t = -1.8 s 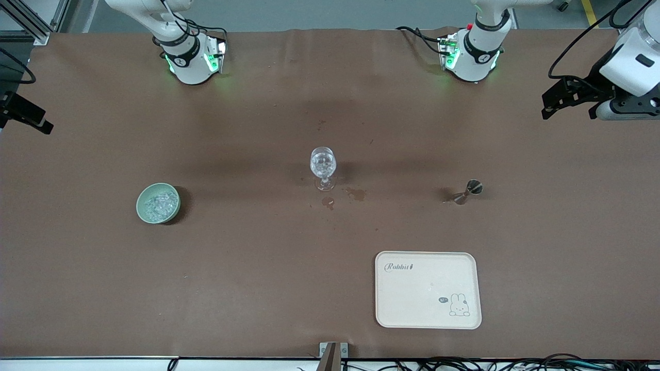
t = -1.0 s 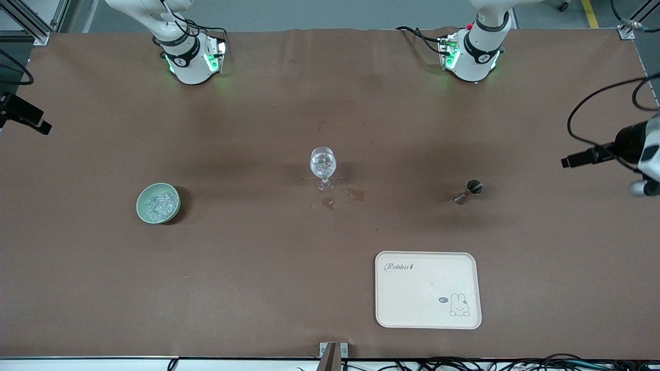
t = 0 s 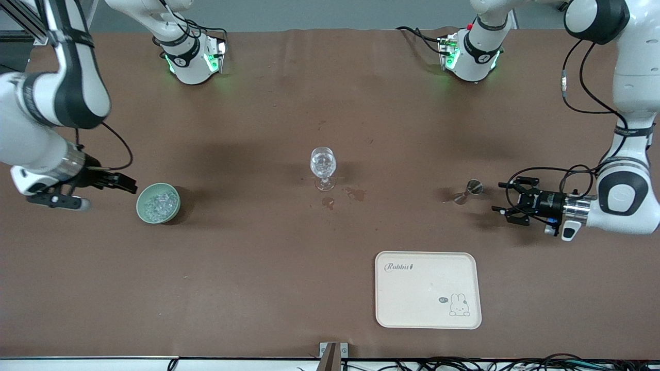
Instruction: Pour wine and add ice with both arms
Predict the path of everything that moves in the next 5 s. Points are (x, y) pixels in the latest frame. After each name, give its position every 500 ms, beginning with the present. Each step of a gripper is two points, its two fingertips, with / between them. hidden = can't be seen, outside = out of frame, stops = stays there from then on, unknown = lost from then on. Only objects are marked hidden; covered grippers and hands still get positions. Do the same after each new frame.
steel jigger: (468, 192) (468, 192) (468, 192) (468, 192) (468, 192) (468, 192) (467, 192) (462, 193) (448, 193) (410, 180) (364, 163)
clear ice cube: (167, 200) (167, 200) (167, 200) (167, 200) (167, 200) (167, 200) (167, 200) (165, 198) (131, 190) (94, 168) (62, 141)
robot's left gripper: (493, 207)/(499, 185) (476, 207)/(481, 187) (469, 206)/(475, 187) (465, 205)/(470, 187) (461, 203)/(466, 187) (461, 201)/(465, 189) (461, 200)/(464, 190) (458, 196)/(460, 191) (444, 196)/(446, 191) (405, 192)/(407, 186) (356, 168)/(358, 161)
robot's right gripper: (102, 186)/(132, 190) (135, 196)/(162, 199) (149, 197)/(171, 199) (155, 196)/(170, 197) (156, 196)/(170, 197) (158, 196)/(169, 197) (159, 197)/(167, 198) (159, 198)/(166, 198) (123, 192)/(132, 193) (62, 155)/(73, 156) (34, 122)/(46, 124)

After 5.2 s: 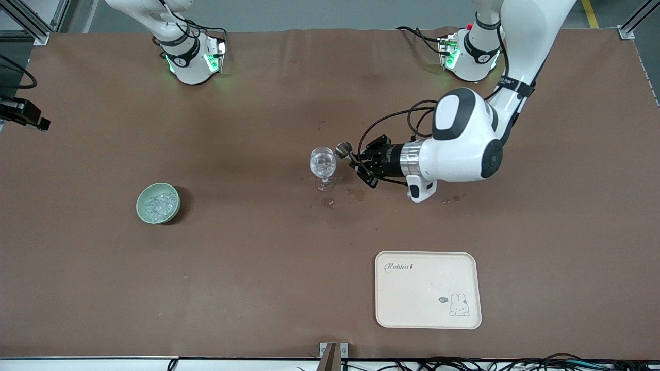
steel jigger: (343, 156) (336, 151) (338, 151) (342, 153) (346, 157) (340, 163) (353, 190) (419, 247) (448, 271) (454, 271) (452, 268)
clear ice cube: (47, 129) (54, 129) (55, 129) (55, 129) (55, 129) (55, 129) (72, 128) (141, 123) (243, 129) (311, 147) (327, 156)
robot's left gripper: (351, 164)/(354, 158) (347, 160)/(349, 154) (346, 160)/(348, 154) (346, 159)/(348, 153) (345, 161)/(347, 155) (344, 161)/(345, 155) (361, 188)/(361, 180) (424, 255)/(422, 247) (449, 278)/(447, 270) (455, 277)/(452, 270) (449, 273)/(447, 267)
robot's right gripper: (36, 124)/(48, 126) (44, 125)/(57, 126) (44, 125)/(56, 126) (44, 125)/(56, 126) (45, 125)/(57, 126) (45, 125)/(57, 126) (49, 125)/(61, 126) (134, 115)/(146, 117) (234, 125)/(245, 128) (302, 148)/(311, 151) (310, 148)/(319, 151)

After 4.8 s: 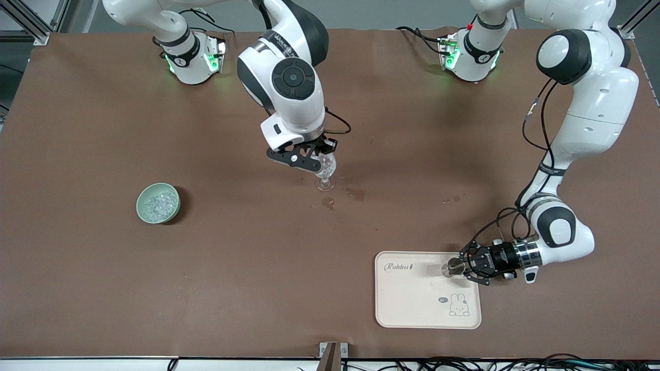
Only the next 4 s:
robot's left gripper: (450, 274)/(448, 267) (451, 275)/(447, 261) (471, 263)/(467, 235) (503, 239)/(514, 214) (552, 186)/(584, 177) (547, 141)/(591, 138) (536, 135)/(580, 133) (538, 127)/(581, 124) (545, 128)/(588, 125)
robot's right gripper: (308, 149)/(317, 152) (312, 151)/(321, 153) (314, 151)/(323, 153) (315, 151)/(324, 153) (313, 150)/(327, 154) (283, 146)/(316, 157) (142, 148)/(179, 164) (22, 136)/(63, 147) (26, 136)/(66, 145)

